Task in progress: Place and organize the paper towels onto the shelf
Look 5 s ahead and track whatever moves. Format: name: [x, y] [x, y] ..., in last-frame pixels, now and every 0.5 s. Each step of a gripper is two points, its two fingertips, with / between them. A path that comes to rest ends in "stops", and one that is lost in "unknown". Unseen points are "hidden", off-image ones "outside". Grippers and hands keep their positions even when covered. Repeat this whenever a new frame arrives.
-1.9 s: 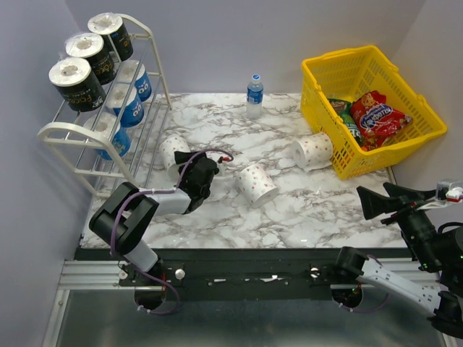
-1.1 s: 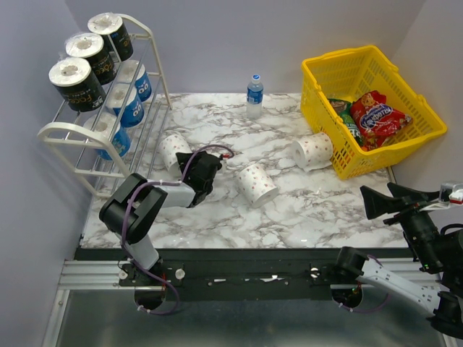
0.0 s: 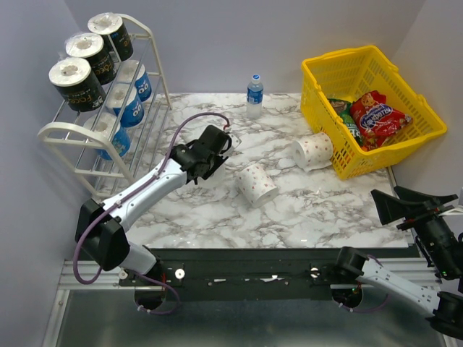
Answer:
white dotted paper towel roll: [206, 163] [199, 171] [195, 167] [195, 167] [195, 165] [195, 163] [182, 139] [171, 122] [165, 116] [160, 111] [159, 111]
robot's left gripper: [199, 162]/[206, 169] [188, 164]/[199, 171] [189, 136]/[210, 145] [195, 155]/[211, 168] [198, 158]/[212, 169] [198, 160]/[207, 167] [185, 130]/[192, 137] [174, 115]/[181, 122] [168, 113]/[175, 120] [160, 109]/[167, 117] [156, 105]/[166, 115]
robot's right gripper: [375, 189]/[396, 185] [375, 190]/[396, 185] [374, 190]/[395, 185] [374, 190]/[394, 186] [373, 189]/[394, 185] [373, 189]/[394, 185] [367, 186]/[390, 183] [359, 179]/[384, 176] [359, 177]/[384, 173] stops

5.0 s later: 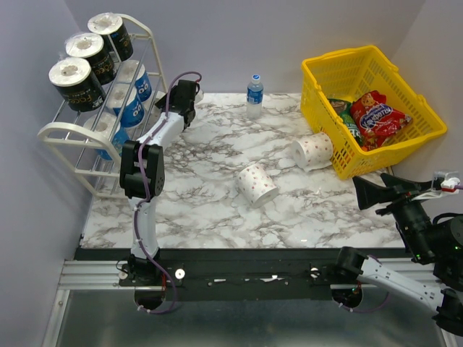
white dotted paper towel roll: [159, 111] [164, 112] [169, 116] [174, 117] [178, 116] [180, 117] [179, 116] [194, 128] [194, 138] [185, 140] [185, 140]
robot's left gripper: [156, 105]/[166, 115] [167, 104]/[175, 115] [176, 107]/[183, 117] [183, 110]/[189, 121] [184, 110]/[191, 124] [184, 113]/[191, 128] [182, 112]/[186, 120] [203, 119]/[210, 125] [184, 129]/[198, 135] [183, 116]/[201, 125] [185, 126]/[201, 138]
robot's right gripper: [357, 175]/[383, 172] [357, 175]/[383, 172] [357, 174]/[384, 171] [355, 174]/[383, 171] [358, 174]/[385, 171] [359, 173]/[386, 170] [358, 171]/[386, 168] [366, 172]/[392, 169] [377, 176]/[402, 172] [380, 178]/[404, 174] [381, 178]/[404, 174]

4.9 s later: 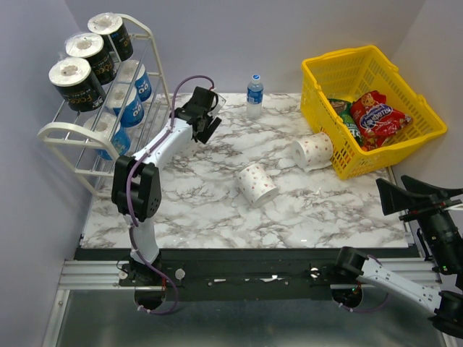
white dotted paper towel roll: [185, 140] [183, 138] [181, 135] [178, 133] [168, 124] [159, 116] [156, 118] [153, 119] stops
robot's left gripper: [186, 125]/[202, 136] [186, 126]/[198, 136] [183, 127]/[195, 137] [181, 129]/[190, 136] [166, 116]/[174, 123] [157, 113]/[164, 120] [151, 107]/[160, 118] [152, 105]/[161, 115] [154, 108]/[159, 115] [149, 105]/[153, 112] [155, 108]/[159, 115]
robot's right gripper: [381, 178]/[404, 174] [380, 178]/[403, 174] [371, 175]/[396, 171] [369, 174]/[395, 170] [363, 173]/[389, 169] [356, 172]/[384, 168] stops

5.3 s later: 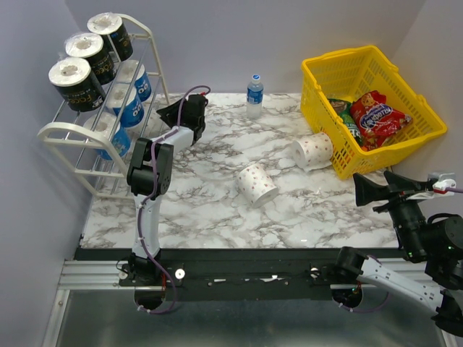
robot's left gripper: [158, 112]/[161, 117] [152, 110]/[155, 114] [153, 122]/[156, 126] [155, 124]/[158, 128] [156, 121]/[164, 132] [154, 112]/[161, 125] [149, 112]/[155, 125] [148, 113]/[154, 126] [146, 113]/[151, 127] [145, 115]/[147, 123] [144, 113]/[146, 119]

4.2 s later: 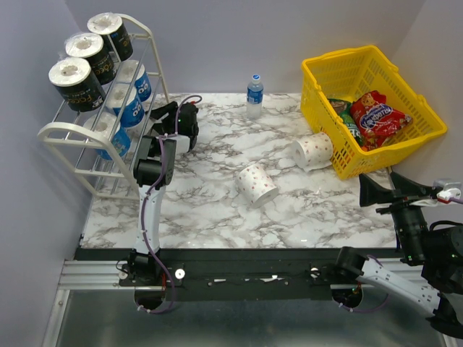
white dotted paper towel roll: [148, 126] [151, 124] [154, 123] [157, 121] [174, 108] [171, 116] [194, 126] [193, 137] [188, 141] [187, 140] [184, 136]
robot's left gripper: [145, 113]/[150, 125] [143, 115]/[145, 121] [147, 111]/[148, 117] [160, 112]/[162, 118] [180, 107]/[185, 112] [167, 118]/[174, 122] [189, 121]/[198, 125] [176, 127]/[195, 130] [193, 123]/[211, 135] [190, 128]/[204, 139] [191, 133]/[197, 138]
robot's right gripper: [363, 173]/[392, 171] [361, 173]/[391, 171] [364, 173]/[393, 172] [365, 174]/[394, 172] [373, 174]/[400, 172] [375, 176]/[401, 175] [376, 177]/[402, 175] [386, 179]/[409, 176] stops

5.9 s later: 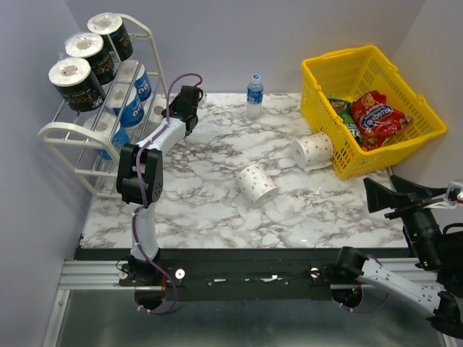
white dotted paper towel roll: [161, 115] [157, 115] [152, 116] [150, 116] [148, 118] [147, 119] [145, 120] [143, 124] stops
robot's left gripper: [164, 113]/[170, 118] [156, 111]/[162, 116] [152, 110]/[160, 116] [149, 108]/[159, 117] [147, 104]/[154, 111] [147, 104]/[151, 108] [145, 107]/[149, 111] [146, 117]/[148, 120] [156, 111]/[164, 120] [167, 90]/[185, 102] [151, 109]/[164, 121]
robot's right gripper: [367, 177]/[392, 174] [366, 176]/[392, 173] [366, 176]/[393, 173] [367, 176]/[393, 173] [367, 176]/[394, 173] [367, 175]/[394, 173] [367, 176]/[394, 174] [367, 176]/[394, 174] [367, 177]/[393, 175] [367, 181]/[391, 179] [352, 182]/[375, 178]

